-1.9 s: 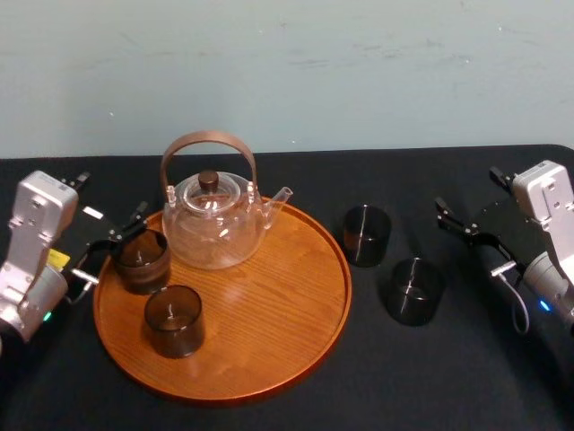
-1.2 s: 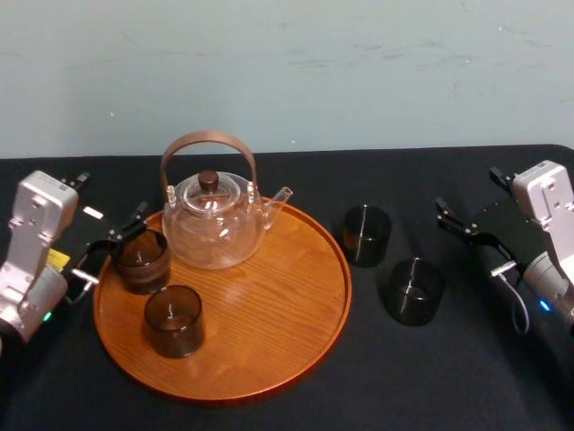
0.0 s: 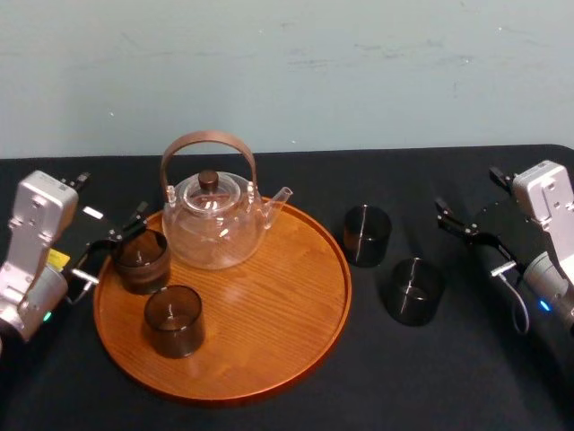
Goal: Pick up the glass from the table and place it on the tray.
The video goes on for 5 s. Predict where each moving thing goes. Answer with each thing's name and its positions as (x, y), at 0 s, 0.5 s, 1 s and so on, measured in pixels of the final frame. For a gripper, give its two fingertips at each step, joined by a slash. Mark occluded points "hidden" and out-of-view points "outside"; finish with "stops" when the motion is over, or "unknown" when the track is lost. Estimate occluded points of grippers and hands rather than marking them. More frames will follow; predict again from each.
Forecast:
robot's right gripper: (442, 197)/(492, 171) (436, 206)/(487, 175) (427, 248)/(476, 209) (420, 288)/(468, 247) (420, 301)/(465, 263) (419, 307)/(463, 272) (416, 312)/(458, 278) (409, 308)/(450, 276) (401, 302)/(440, 270) (390, 298)/(428, 266) (384, 295)/(422, 265)

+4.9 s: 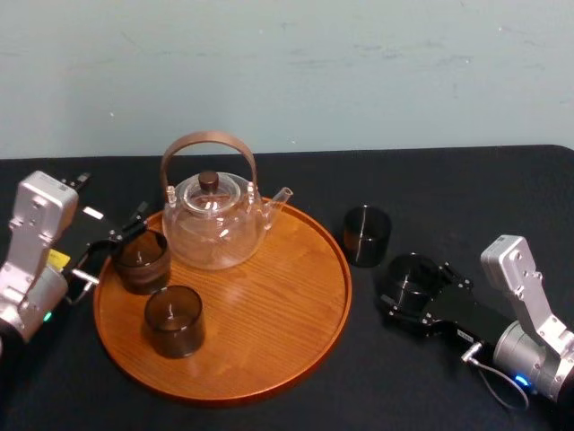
smoky glass cup: (412, 286) (410, 285) (409, 283) (393, 283) (364, 286) (323, 297) (296, 304) (276, 312) (264, 317) stops
robot's right gripper: (384, 295)/(422, 264) (386, 294)/(420, 266) (385, 294)/(419, 266) (371, 287)/(406, 255) (335, 298)/(368, 261) (296, 312)/(328, 270) (271, 319)/(301, 276) (249, 328)/(279, 283) (238, 336)/(266, 289) stops

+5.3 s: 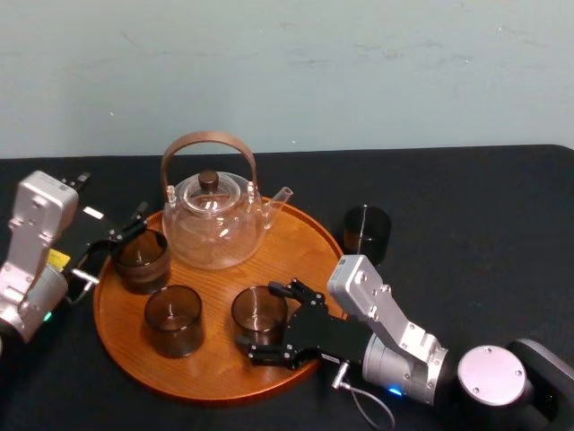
robot's right gripper: (238, 334)/(269, 287) (243, 323)/(275, 273) (272, 296)/(307, 243) (335, 289)/(373, 243) (404, 268)/(446, 235) (404, 254)/(444, 228) (377, 252)/(416, 225) (360, 245)/(397, 217) (347, 236)/(383, 209) stops

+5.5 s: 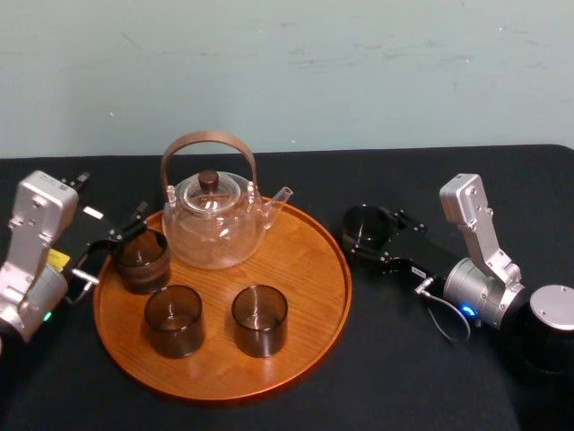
smoky glass cup: (365, 235) (364, 233) (357, 228) (334, 237) (315, 243) (304, 251) (304, 256) stops
robot's right gripper: (346, 235)/(378, 212) (346, 234)/(379, 210) (341, 229)/(373, 201) (312, 243)/(342, 211) (295, 247)/(325, 215) (285, 255)/(314, 223) (285, 261)/(314, 229) (285, 262)/(315, 227) (285, 261)/(317, 225) (298, 240)/(332, 200) (348, 234)/(386, 197)

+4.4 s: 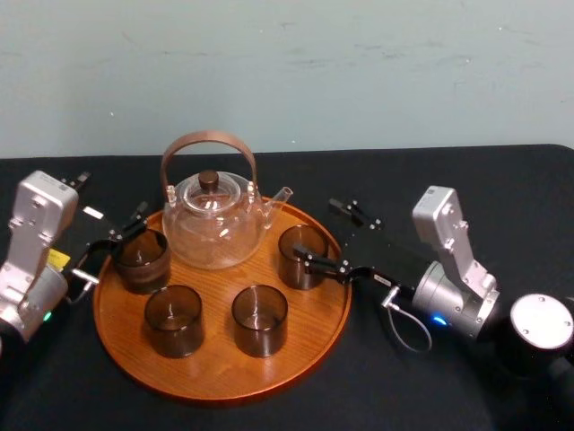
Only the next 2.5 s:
robot's right gripper: (295, 242)/(329, 203) (333, 236)/(370, 197) (403, 226)/(444, 194) (418, 229)/(461, 201) stops

